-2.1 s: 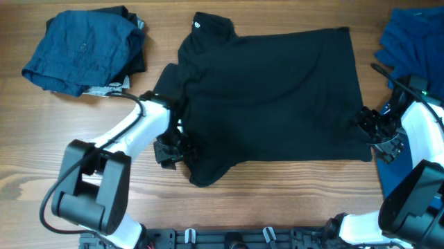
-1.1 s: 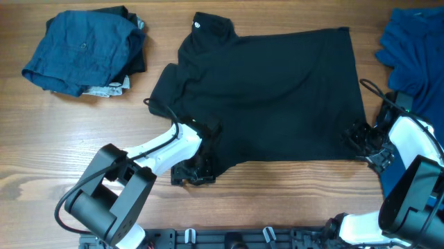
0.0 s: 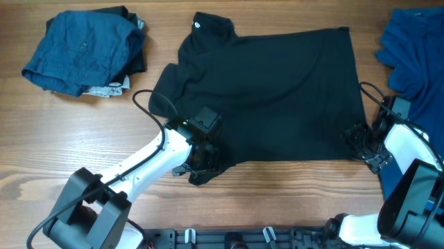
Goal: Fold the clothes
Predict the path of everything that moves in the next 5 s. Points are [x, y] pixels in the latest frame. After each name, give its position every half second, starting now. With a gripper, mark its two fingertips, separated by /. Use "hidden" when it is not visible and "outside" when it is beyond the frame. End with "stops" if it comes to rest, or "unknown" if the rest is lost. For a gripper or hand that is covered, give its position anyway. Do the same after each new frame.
robot's left gripper: [186, 170]/[212, 169] [184, 176]/[209, 174] [196, 181]/[196, 180] [190, 152]/[196, 151] [197, 160]/[199, 160] [193, 182]/[216, 190] [188, 178]/[211, 186] [182, 180]/[205, 183] [183, 181]/[208, 183] [184, 177]/[185, 177] [183, 146]/[184, 146]
robot's right gripper: [347, 140]/[368, 162] [349, 143]/[365, 160] [351, 145]/[363, 158] [351, 145]/[362, 158] [350, 145]/[363, 158] [350, 145]/[364, 160] [350, 145]/[364, 160] [350, 145]/[364, 160] [350, 145]/[365, 160] [354, 157]/[354, 157] [361, 141]/[361, 141]

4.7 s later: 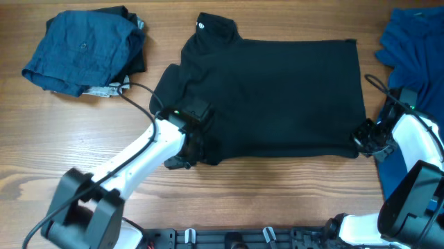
black t-shirt: [264, 96] [265, 86] [266, 80] [265, 78] [262, 79] stops
robot's left gripper: [186, 164]/[186, 164] [182, 131]/[182, 131] [188, 111]/[188, 111] [189, 98]/[190, 97] [180, 66]/[185, 65] [181, 111]/[181, 111] [179, 106]/[179, 106] [181, 109]/[181, 109] [180, 111]/[180, 111] [175, 111]/[175, 111] [178, 103]/[178, 103]
robot's right gripper: [359, 148]/[359, 149] [361, 135]/[361, 135] [360, 110]/[360, 110] [352, 102]/[357, 108] [339, 82]/[349, 90] [313, 103]/[313, 103] [290, 113]/[290, 113] [284, 105]/[285, 105] [284, 81]/[292, 80] [293, 72]/[312, 72] [333, 105]/[334, 106]

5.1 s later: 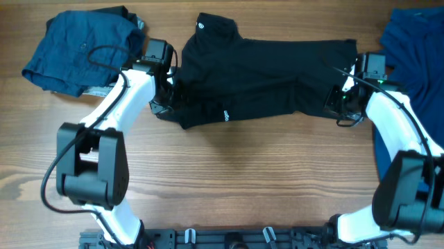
black t-shirt: [261, 76] [261, 77] [258, 84] stops
robot's left gripper: [180, 107]/[180, 107] [169, 112]/[170, 112] [156, 111]/[156, 111] [159, 93]/[159, 93] [164, 98]/[164, 98] [161, 105]/[165, 103] [161, 105]/[165, 103] [161, 105]/[165, 103] [161, 107]/[165, 106] [158, 109]/[162, 107] [158, 102]/[161, 101]
robot's right gripper: [330, 106]/[331, 106] [322, 108]/[322, 108] [323, 126]/[323, 126] [322, 120]/[325, 121] [355, 120]/[356, 121] [355, 120]/[363, 127] [343, 122]/[349, 127] [346, 120]/[346, 120] [347, 96]/[347, 96] [356, 88]/[358, 90] [329, 99]/[329, 99]

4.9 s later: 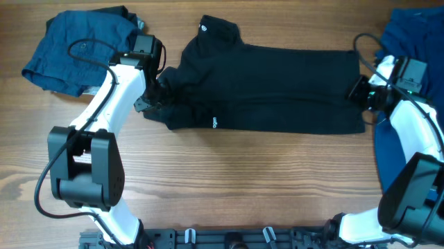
robot's left gripper: [157, 107]/[161, 105] [159, 96]/[161, 95] [159, 96]/[162, 95] [159, 97]/[162, 96] [160, 97]/[160, 97] [160, 98]/[160, 98] [164, 98]/[164, 98] [180, 85]/[180, 85] [163, 112]/[177, 104] [172, 107]/[172, 107] [165, 114]/[165, 114]
robot's right gripper: [346, 89]/[346, 90] [319, 102]/[319, 102] [323, 103]/[323, 103] [325, 85]/[327, 86] [342, 80]/[345, 81] [335, 99]/[337, 99] [342, 85]/[345, 86] [394, 85]/[405, 93] [366, 77]/[395, 93] stops

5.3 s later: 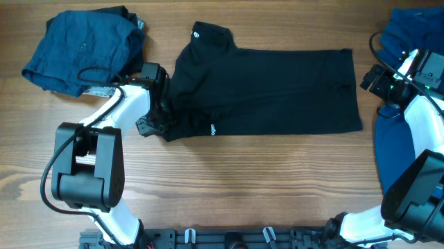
robot's left gripper: [161, 131]/[161, 131] [156, 99]/[167, 96] [166, 107]/[178, 106] [168, 108]/[182, 107] [175, 109]/[192, 110] [170, 108]/[187, 110] [179, 108]/[179, 108] [179, 84]/[188, 84] [147, 59]/[152, 55] [108, 80]/[124, 58] [132, 73]/[142, 66]
robot's right gripper: [366, 77]/[395, 93] [366, 77]/[395, 93] [366, 77]/[395, 93] [366, 77]/[395, 93] [366, 77]/[395, 93] [366, 77]/[395, 93] [366, 77]/[395, 93] [366, 77]/[395, 92] [366, 76]/[395, 92] [267, 70]/[291, 64] [201, 99]/[204, 97]

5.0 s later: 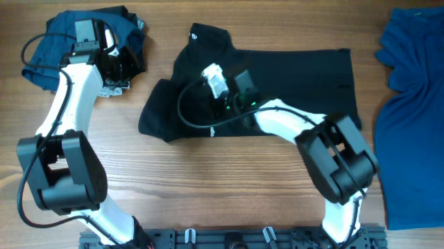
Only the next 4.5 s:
robot's left gripper: [132, 73]/[142, 66] [133, 77]/[147, 67] [132, 78]/[148, 66] [132, 79]/[149, 67] [132, 79]/[149, 66] [132, 80]/[149, 67] [132, 80]/[150, 67] [151, 70]/[153, 69] [170, 71]/[170, 71] [188, 88]/[188, 88]
robot's right gripper: [201, 99]/[204, 97] [201, 106]/[207, 101] [208, 83]/[209, 83] [222, 67]/[233, 59] [211, 99]/[223, 87] [209, 96]/[224, 84] [215, 87]/[219, 85] [222, 81]/[234, 77] [265, 68]/[281, 67] [326, 81]/[345, 87]

